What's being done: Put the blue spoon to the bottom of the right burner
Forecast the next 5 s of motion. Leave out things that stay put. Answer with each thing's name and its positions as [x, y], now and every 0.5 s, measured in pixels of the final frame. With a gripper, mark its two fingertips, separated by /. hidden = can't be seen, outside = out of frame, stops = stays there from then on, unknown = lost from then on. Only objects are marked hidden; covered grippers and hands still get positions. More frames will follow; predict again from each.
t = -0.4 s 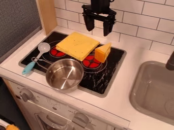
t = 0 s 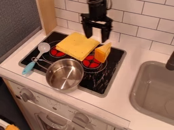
spoon with blue handle: [37, 58] [37, 58] [37, 58] [37, 58] [38, 58] [36, 58] [33, 57] [27, 51] [50, 37] [90, 50] [99, 70]
black robot gripper: [88, 38]/[104, 42] [54, 44]/[68, 50] [19, 50]/[33, 57] [6, 58]/[21, 66] [9, 68]/[23, 75] [11, 72]/[24, 77] [13, 72]/[23, 75] [11, 66]/[18, 69] [34, 54]/[42, 56] [73, 68]/[83, 72] [83, 89]/[94, 92]

